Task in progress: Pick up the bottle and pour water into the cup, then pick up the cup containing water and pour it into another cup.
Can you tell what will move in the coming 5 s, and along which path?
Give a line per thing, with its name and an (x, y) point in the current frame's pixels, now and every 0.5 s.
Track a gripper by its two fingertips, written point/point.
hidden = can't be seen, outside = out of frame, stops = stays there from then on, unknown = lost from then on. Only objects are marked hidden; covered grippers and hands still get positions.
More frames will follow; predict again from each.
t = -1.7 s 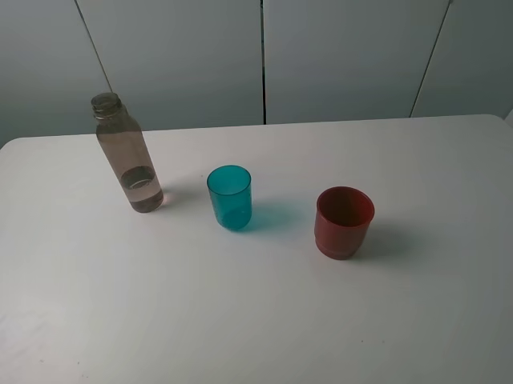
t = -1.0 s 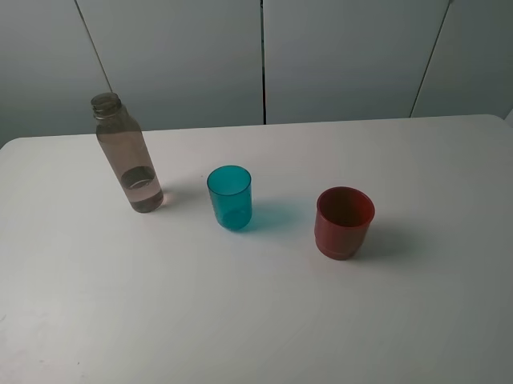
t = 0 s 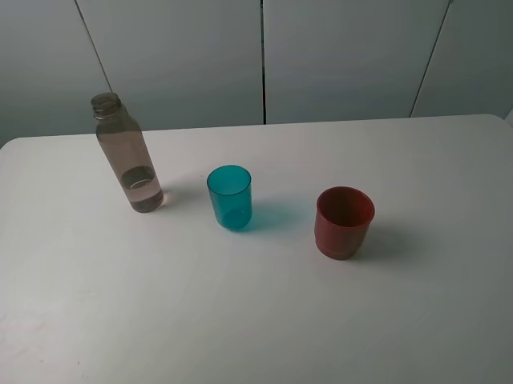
smoky transparent bottle: (128, 154) (128, 154) (128, 154) (128, 154) (128, 154) (128, 154) (128, 154) (132, 152) (135, 151) (136, 150) (135, 139)
black robot gripper: outside outside (41, 157)/(14, 143) (79, 165)/(44, 150) (113, 168)/(73, 154) (134, 159)/(97, 146) (150, 160)/(115, 147) (162, 161)/(126, 146) (169, 161)/(136, 146) (168, 160)/(139, 146) (167, 152)/(138, 138)

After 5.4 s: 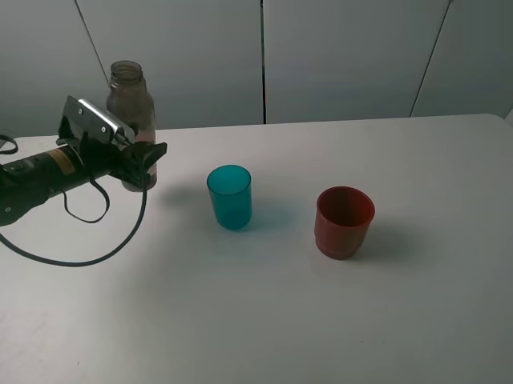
smoky transparent bottle: (134, 127) (131, 140) (150, 165) (154, 157) (158, 150) (160, 145) (160, 143) (161, 139) (164, 136) stops
black robot gripper: (166, 144)/(137, 129) (158, 164)/(134, 136) (166, 191)/(148, 148) (167, 181)/(153, 137) (168, 171)/(158, 127) (168, 166)/(164, 122) (167, 165)/(165, 120) (165, 161)/(167, 115) (164, 157)/(171, 110) (163, 156)/(175, 110) (162, 155)/(176, 109)

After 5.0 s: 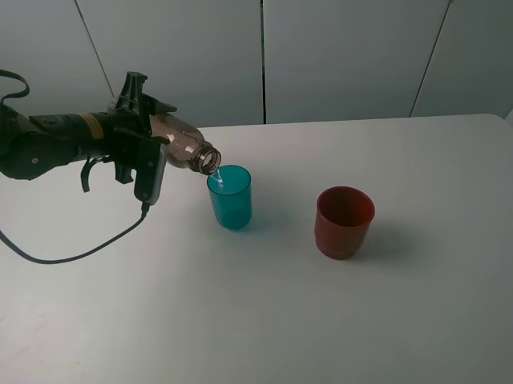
smoky transparent bottle: (164, 136) (164, 122) (164, 122) (163, 121) (164, 116) stops
black robot gripper: (162, 155)/(176, 109) (163, 142)/(178, 95) (162, 142)/(177, 95) (161, 141)/(176, 94) (162, 136)/(176, 88) (162, 134)/(178, 88) (162, 136)/(179, 90) (162, 137)/(181, 92) (162, 136)/(184, 93) stops

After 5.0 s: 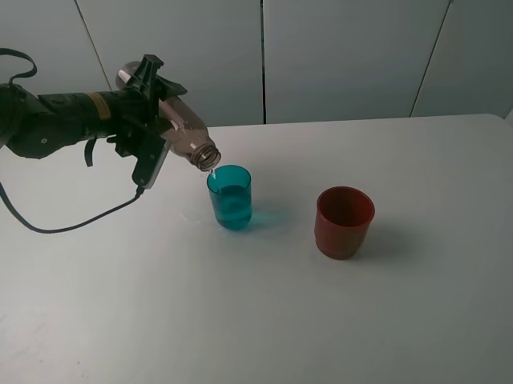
smoky transparent bottle: (167, 117) (168, 115) (169, 109) (153, 110) (116, 120) (114, 135) (118, 142) stops
black robot gripper: (162, 134)/(187, 91) (163, 132)/(187, 89) (180, 128)/(177, 85) (177, 128)/(154, 93) (148, 132)/(117, 117) (147, 145)/(118, 134) (146, 134)/(115, 122) (138, 100)/(102, 86) (130, 65)/(88, 49) (171, 48)/(125, 34) (212, 50)/(162, 36)

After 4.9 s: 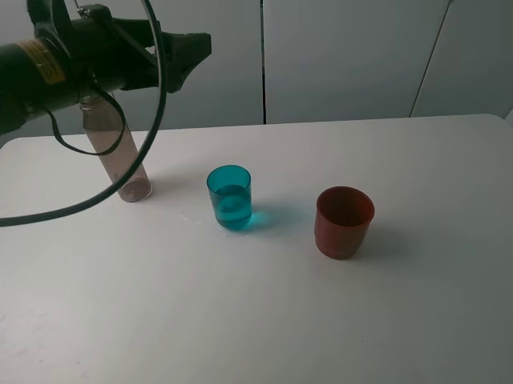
teal transparent cup: (230, 198) (230, 198) (230, 198) (230, 198) (230, 198) (230, 198) (230, 198) (230, 198) (233, 198) (236, 196) (241, 184)
black robot gripper: (210, 35)/(159, 22) (222, 127)/(176, 105) (228, 200)/(190, 169) (215, 210)/(188, 174) (205, 214)/(185, 171) (207, 230)/(193, 185) (216, 214)/(205, 173) (236, 218)/(229, 177) (254, 217)/(246, 177) (256, 215)/(250, 181) (262, 203)/(254, 169)

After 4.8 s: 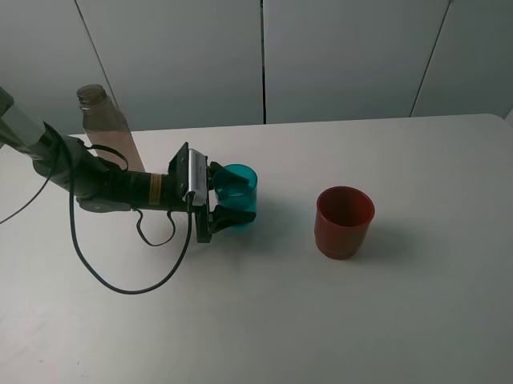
teal transparent cup: (236, 196) (250, 165) (268, 150) (299, 149) (322, 154) (322, 158) (324, 152) (328, 156) (331, 159) (332, 157) (333, 152)
black robot gripper: (256, 214)/(249, 181) (272, 186)/(262, 150) (291, 173)/(278, 135) (317, 176)/(306, 134) (334, 184)/(328, 137) (330, 188)/(331, 140) (329, 180)/(335, 133) (329, 182)/(341, 136) (329, 184)/(346, 139) (329, 181)/(348, 138) (328, 175)/(349, 133)

